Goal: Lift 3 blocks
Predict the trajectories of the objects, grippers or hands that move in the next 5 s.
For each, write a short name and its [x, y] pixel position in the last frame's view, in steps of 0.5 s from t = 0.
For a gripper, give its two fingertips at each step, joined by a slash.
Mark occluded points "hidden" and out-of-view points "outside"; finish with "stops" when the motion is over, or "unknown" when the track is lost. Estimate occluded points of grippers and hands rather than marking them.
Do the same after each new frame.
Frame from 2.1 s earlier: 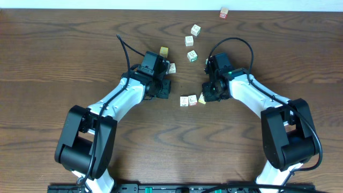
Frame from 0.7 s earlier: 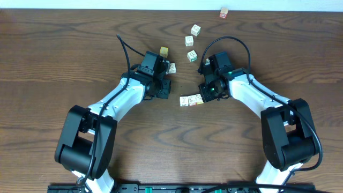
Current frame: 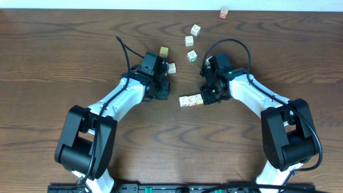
robot's left gripper: [163, 91]/[164, 91] [170, 95]/[171, 95] [175, 95]/[175, 95] [174, 95]/[175, 95] [173, 95]/[174, 95] [170, 97]/[170, 97] [169, 99]/[169, 99] [173, 100]/[174, 100] stops
robot's right gripper: [206, 98]/[206, 98] [204, 100]/[204, 100] [205, 104]/[205, 104] [207, 104]/[207, 104] [203, 100]/[203, 100] [199, 103]/[199, 103] stops

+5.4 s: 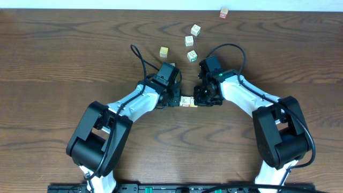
white picture block: [179, 101] [181, 102] [183, 103] [183, 102] [183, 101] [184, 97] [185, 93] [185, 91] [186, 90] [186, 88] [186, 86]
white block with red side: [186, 101] [189, 103] [190, 103] [191, 102] [191, 101] [192, 97] [193, 94] [194, 91] [194, 90] [195, 89] [195, 86]
white block with yellow side: [194, 102] [196, 102] [198, 103] [198, 102] [199, 101] [200, 97] [201, 94] [202, 91] [202, 90] [203, 89] [204, 86]
robot's left gripper: [175, 99]/[175, 99] [177, 101]/[177, 101] [178, 100]/[178, 100] [179, 99]/[179, 99] [179, 97]/[180, 97] [179, 94]/[180, 94] [179, 90]/[180, 90] [180, 88]/[181, 88] [180, 86]/[181, 86] [180, 84]/[181, 84] [180, 82]/[181, 82]
robot's right gripper: [197, 103]/[197, 103] [200, 105]/[200, 105] [200, 103]/[200, 103] [201, 103]/[201, 103] [201, 101]/[201, 101] [202, 98]/[202, 98] [203, 94]/[203, 94] [203, 92]/[203, 92] [204, 91]/[204, 91] [205, 89]/[205, 89] [205, 87]/[205, 87]

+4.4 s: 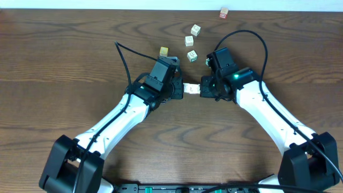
white picture block: [186, 88] [186, 86] [186, 85] [186, 83] [186, 82] stops
white block with red side: [195, 89] [195, 87] [195, 86] [195, 85] [196, 83] stops
white block with yellow side: [203, 89] [204, 87] [204, 86] [204, 85] [205, 83] stops
robot's left gripper: [180, 85]/[181, 85] [180, 82]/[181, 82] [180, 82]/[181, 82] [180, 80]/[181, 80] [181, 77]/[182, 77] stops
robot's right gripper: [205, 89]/[205, 89] [205, 87]/[205, 87] [205, 86]/[205, 86] [206, 85]/[206, 85] [209, 82]/[209, 82] stops

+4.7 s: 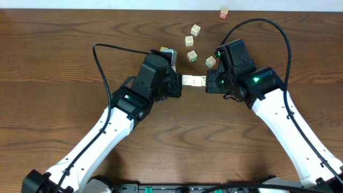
white picture block: [187, 80] [187, 80] [187, 81] [187, 81] [187, 82] [186, 84] [186, 86] [185, 88] [184, 92] stops
white block with red side: [197, 81] [197, 81] [197, 81] [197, 81] [196, 83] [195, 84] [195, 86] [194, 88] [192, 92] stops
white block with yellow side: [207, 81] [207, 81] [207, 81] [207, 81] [206, 83] [204, 84] [203, 86] [202, 88] [200, 92] stops
robot's left gripper: [181, 76]/[182, 77] [181, 77]/[182, 77] [181, 77]/[182, 77] [182, 77]/[182, 77] [182, 80]/[183, 80] [181, 82]/[181, 82] [181, 83]/[182, 83] [181, 86]/[182, 86] [180, 90]/[181, 90] [181, 91]/[182, 91] [181, 95]/[182, 95]
robot's right gripper: [210, 81]/[210, 81] [210, 81]/[210, 81] [210, 81]/[210, 81] [210, 81]/[210, 81] [209, 82]/[209, 82] [207, 84]/[207, 84] [206, 85]/[206, 85] [205, 88]/[205, 88] [204, 92]/[204, 92] stops

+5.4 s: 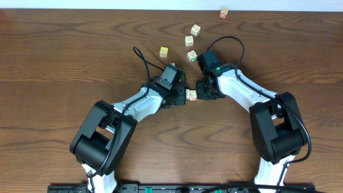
robot's left gripper: [181, 96]/[182, 96] [181, 97]/[182, 97] [179, 95]/[179, 95] [171, 92]/[172, 92] [152, 66]/[153, 67] [85, 29]/[109, 28] [51, 46]/[81, 46] [14, 109]/[50, 100] [29, 119]/[64, 113] [47, 142]/[82, 139] [52, 141]/[86, 140]
robot's right gripper: [204, 95]/[204, 95] [205, 97]/[205, 97] [205, 98]/[205, 98] [205, 98]/[205, 98] [233, 86]/[233, 86] [247, 53]/[261, 52] [257, 36]/[292, 35] [261, 60]/[300, 56] [263, 107]/[301, 105] [260, 119]/[296, 116] [248, 128]/[279, 124]

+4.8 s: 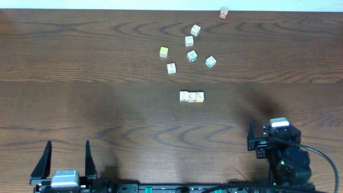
robot's left gripper: [51, 141]/[86, 140] [57, 142]/[90, 142] [67, 149]/[97, 150] [74, 156]/[101, 159] [74, 156]/[101, 159] [74, 156]/[101, 159] [74, 156]/[101, 159] [74, 156]/[101, 159] [70, 133]/[100, 136] [90, 105]/[114, 109] [93, 108]/[115, 111]
robot's right gripper: [251, 125]/[282, 121] [237, 131]/[265, 122] [235, 119]/[265, 108] [239, 117]/[270, 108] [241, 110]/[274, 100] [240, 113]/[270, 106] [244, 112]/[274, 107] stops

